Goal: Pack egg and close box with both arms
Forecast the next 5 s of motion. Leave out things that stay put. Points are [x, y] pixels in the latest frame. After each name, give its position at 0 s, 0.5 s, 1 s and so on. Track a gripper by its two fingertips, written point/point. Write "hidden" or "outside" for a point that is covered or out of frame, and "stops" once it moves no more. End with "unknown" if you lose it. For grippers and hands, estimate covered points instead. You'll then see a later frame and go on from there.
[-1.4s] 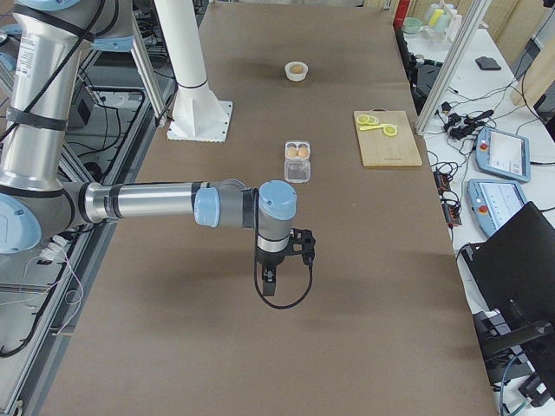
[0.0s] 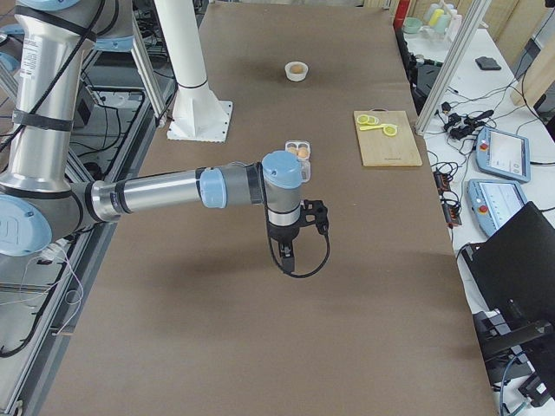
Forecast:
robot's left gripper: outside outside outside outside [326, 7]/[320, 11] [321, 16]/[316, 20] [316, 25]/[310, 30] [308, 41]/[301, 47] [299, 53]/[291, 60] [293, 59]/[287, 66] [292, 60]/[288, 66]
robot's right gripper: [283, 243]/[288, 270] [294, 233]/[302, 260] [297, 225]/[307, 251] [300, 209]/[305, 236] [306, 192]/[306, 217] [304, 178]/[302, 201] [301, 170]/[298, 193] [300, 165]/[296, 187] stops

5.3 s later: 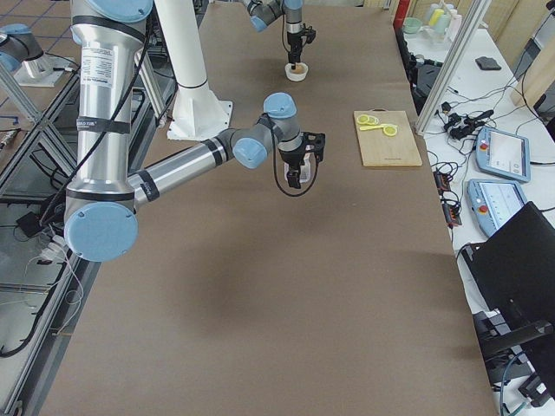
brown egg: [297, 69] [297, 69] [297, 69] [296, 69] [296, 70] [296, 70] [296, 69] [296, 68] [298, 77] [301, 87] [303, 97]
robot's left gripper: [292, 60]/[288, 66] [292, 61]/[288, 67] [293, 61]/[289, 67] [292, 62]/[288, 68] [292, 63]/[288, 69] [291, 66]/[287, 71] [290, 67]/[287, 71] [290, 64]/[287, 67] [294, 67]/[291, 70] [302, 77]/[298, 79] [301, 95]/[297, 95]

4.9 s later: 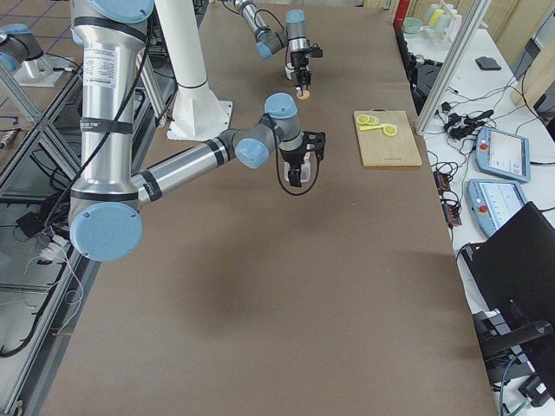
brown egg: [304, 94] [302, 105] [301, 116] hidden hidden hidden hidden hidden hidden hidden hidden
robot's left gripper: [302, 91]/[297, 91] [302, 106]/[297, 106] [304, 117]/[297, 117] [293, 122]/[285, 122] [292, 130]/[283, 131] [298, 132]/[289, 134] [299, 133]/[291, 135] [296, 135]/[287, 137] stops

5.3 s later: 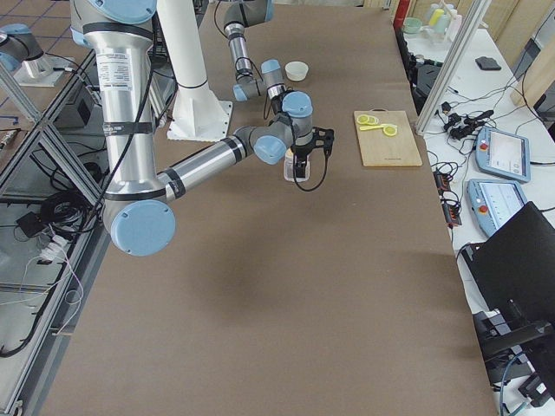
robot's left gripper: [292, 136]/[283, 138] [294, 134]/[279, 137] [299, 128]/[282, 132] [300, 128]/[294, 129] [294, 126]/[294, 126] [289, 128]/[289, 128] [291, 127]/[291, 127] [292, 129]/[292, 129] stops
robot's right gripper: [304, 156]/[301, 176] [304, 155]/[301, 176] [304, 155]/[301, 176] [305, 155]/[302, 176] [305, 153]/[302, 174] [307, 150]/[303, 172] [306, 152]/[303, 173] [305, 152]/[302, 174] [306, 157]/[303, 179] [308, 170]/[305, 193] [306, 176]/[303, 196]

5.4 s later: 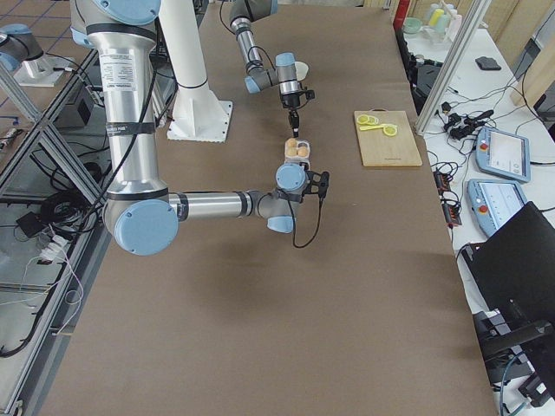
robot's right gripper: [304, 176]/[301, 193] [303, 175]/[301, 192] [303, 174]/[300, 192] [301, 175]/[299, 190] [296, 175]/[294, 188] [294, 176]/[293, 183] [294, 177]/[293, 181] [294, 177]/[294, 179] [294, 175]/[294, 175] [294, 170]/[294, 170] [294, 164]/[294, 164]

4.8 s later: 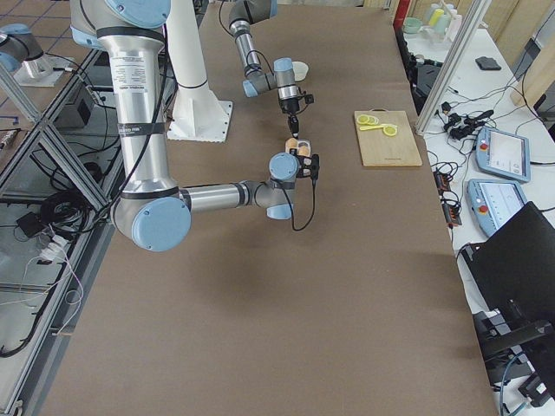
robot's right gripper: [294, 166]/[294, 166] [294, 161]/[294, 162] [295, 157]/[295, 157] [296, 150]/[296, 150] [297, 145]/[297, 146] [300, 138]/[300, 144] [302, 134]/[302, 140] [301, 133]/[300, 139] [300, 128]/[299, 134] [297, 126]/[296, 132] [294, 124]/[294, 130]

